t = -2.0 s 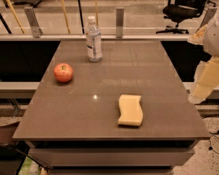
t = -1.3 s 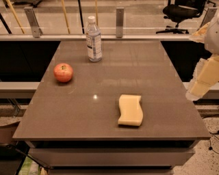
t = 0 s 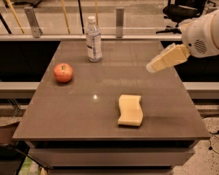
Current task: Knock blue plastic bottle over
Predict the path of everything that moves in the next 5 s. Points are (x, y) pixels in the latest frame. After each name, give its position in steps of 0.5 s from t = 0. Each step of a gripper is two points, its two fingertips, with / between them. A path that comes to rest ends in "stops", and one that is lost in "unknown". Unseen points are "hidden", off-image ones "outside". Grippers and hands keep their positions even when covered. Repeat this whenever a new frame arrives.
robot gripper with yellow fingers: (148, 68)/(180, 28) (138, 63)/(171, 29) (130, 59)/(164, 29) (129, 57)/(163, 27) (125, 53)/(158, 26) (119, 49)/(151, 26) (112, 46)/(142, 26) (103, 42)/(134, 24) (93, 40)/(123, 23) (87, 40)/(115, 25) (83, 41)/(110, 28)

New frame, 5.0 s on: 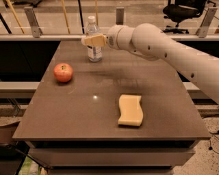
clear plastic bottle with white cap: (94, 40) (94, 40) (94, 40) (91, 41) (90, 41) (90, 40) (93, 36) (99, 31) (105, 31) (108, 34) (107, 40)
robot gripper with yellow fingers: (83, 41)/(110, 28) (77, 43)/(101, 32) (77, 42)/(98, 32) (81, 40)/(89, 35) (82, 39)/(88, 35) (82, 38)/(88, 34) (85, 35)/(91, 31) (90, 31)/(96, 27) (95, 31)/(101, 27) (98, 34)/(104, 30) (97, 40)/(103, 36)

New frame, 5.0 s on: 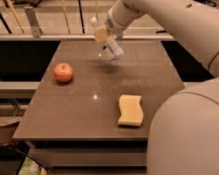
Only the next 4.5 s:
clear plastic bottle with white cap: (107, 40) (104, 47) (103, 51) (103, 55) (105, 57) stops
robot gripper with yellow fingers: (97, 40)/(103, 36) (93, 46)/(99, 42) (92, 52)/(98, 47) (92, 55)/(98, 50) (95, 58)/(100, 52) (96, 60)/(101, 54) (96, 60)/(101, 54) stops

